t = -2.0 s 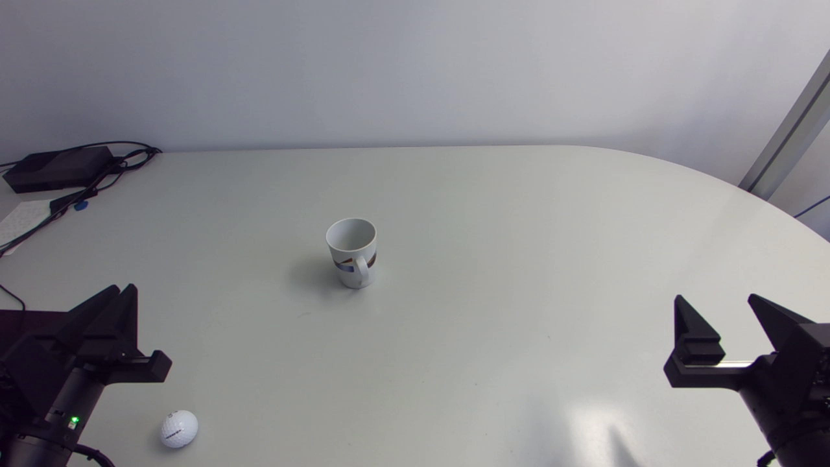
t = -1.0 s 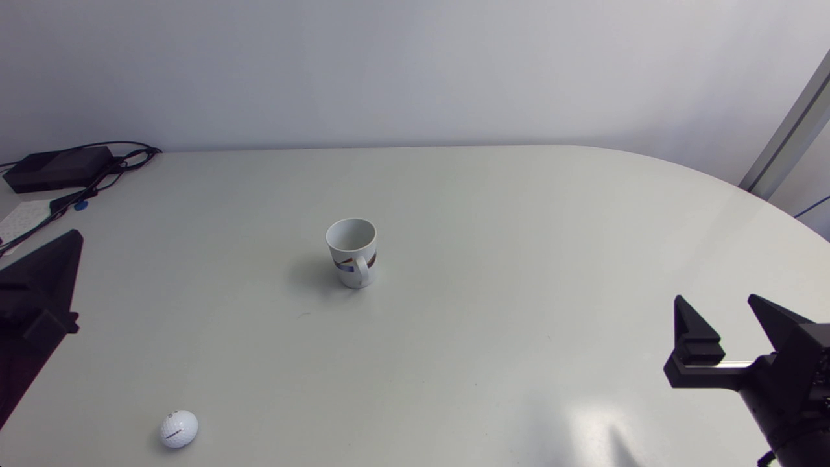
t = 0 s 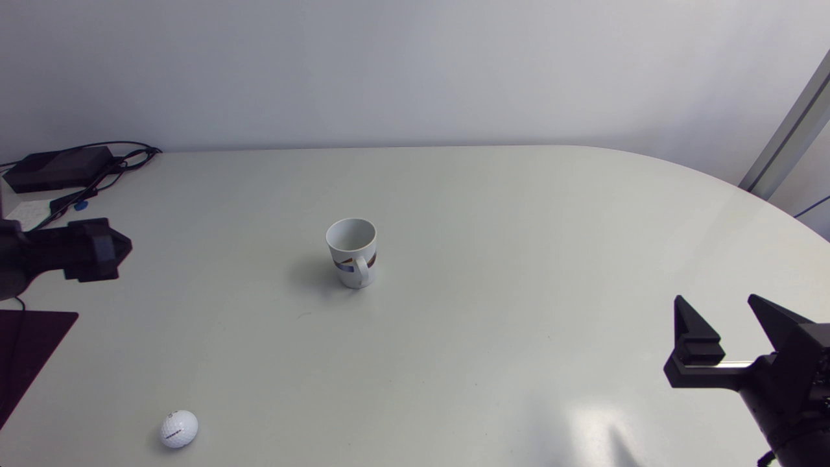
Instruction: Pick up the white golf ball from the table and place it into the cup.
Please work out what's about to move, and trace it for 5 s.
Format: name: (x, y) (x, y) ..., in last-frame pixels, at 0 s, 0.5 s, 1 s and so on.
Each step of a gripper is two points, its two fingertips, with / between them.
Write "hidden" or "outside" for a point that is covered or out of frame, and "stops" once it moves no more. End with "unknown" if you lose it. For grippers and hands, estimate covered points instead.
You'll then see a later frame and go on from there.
robot's left gripper: (60, 259)/(138, 252) (114, 279)/(179, 284) (117, 302)/(173, 317) (102, 354)/(143, 390) (124, 379)/(144, 437) (144, 399)/(153, 459) (161, 386)/(178, 438) (160, 405)/(178, 456) (163, 410)/(184, 461) (167, 411)/(189, 461) (170, 414)/(192, 465)

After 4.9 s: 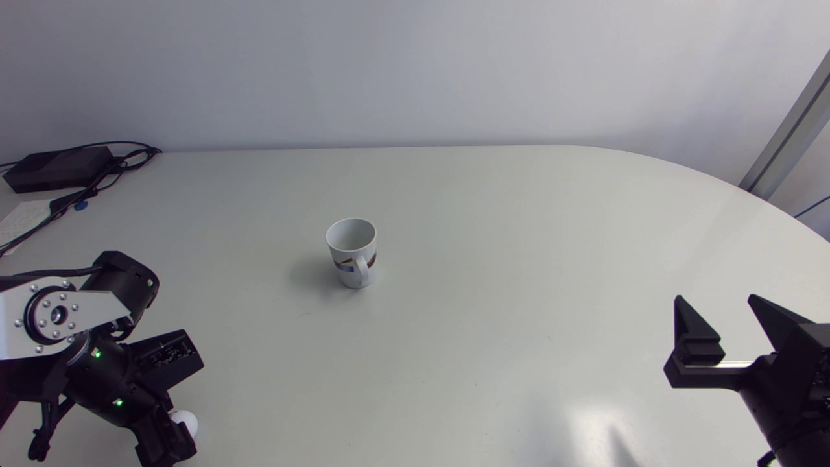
white golf ball: (179, 429) (179, 429) (179, 429) (179, 428) (192, 390) (209, 343) (226, 296) (304, 245) (340, 172) hidden hidden
robot's left gripper: (170, 412)/(192, 462) (170, 416)/(191, 463) (168, 417)/(187, 458) (170, 423)/(186, 455) (172, 423)/(186, 448) (142, 344)/(162, 366) (216, 299)/(238, 313) (297, 253)/(320, 263) (330, 180)/(355, 188) (347, 207)/(369, 215) (335, 224)/(357, 232)

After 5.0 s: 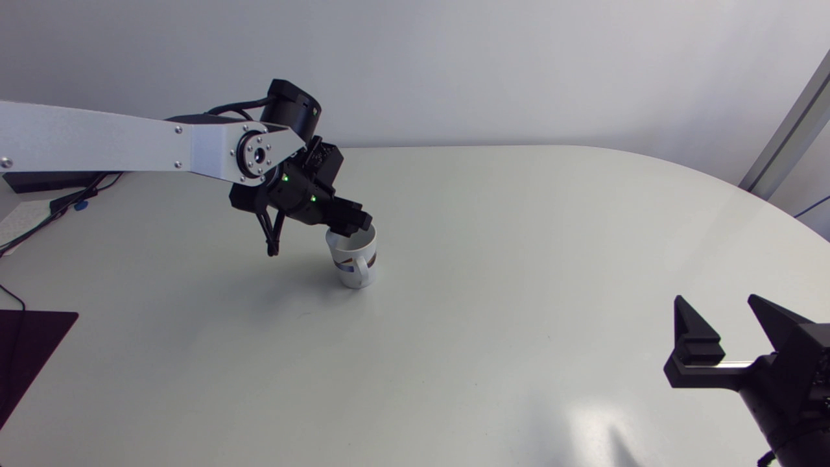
robot's left gripper: (335, 224)/(357, 232) (333, 240)/(355, 248) (336, 235)/(358, 244) (335, 218)/(357, 227) (328, 226)/(350, 235) (328, 236)/(349, 245) (323, 230)/(360, 247) (297, 181)/(344, 198) (202, 210)/(258, 224) (105, 245)/(177, 261) (68, 255)/(151, 272)

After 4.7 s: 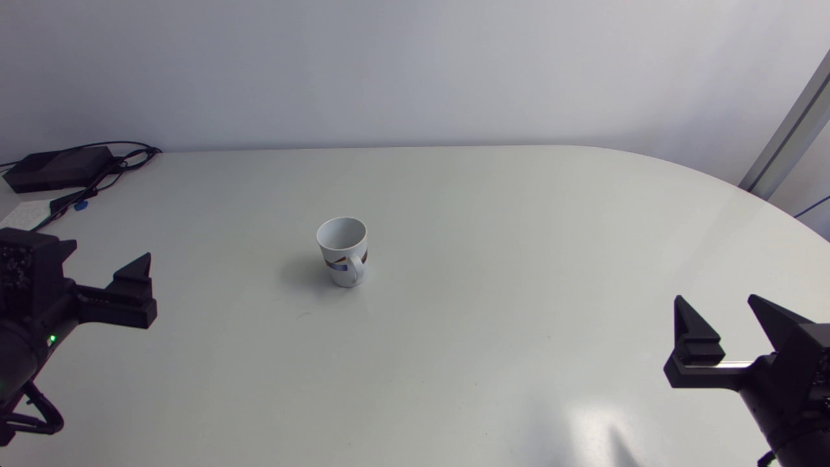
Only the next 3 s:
robot's left gripper: (78, 247)/(157, 263) (74, 267)/(157, 286) (92, 289)/(172, 308) (90, 286)/(171, 306) (94, 283)/(175, 302) (85, 284)/(168, 301) (85, 289)/(165, 297)

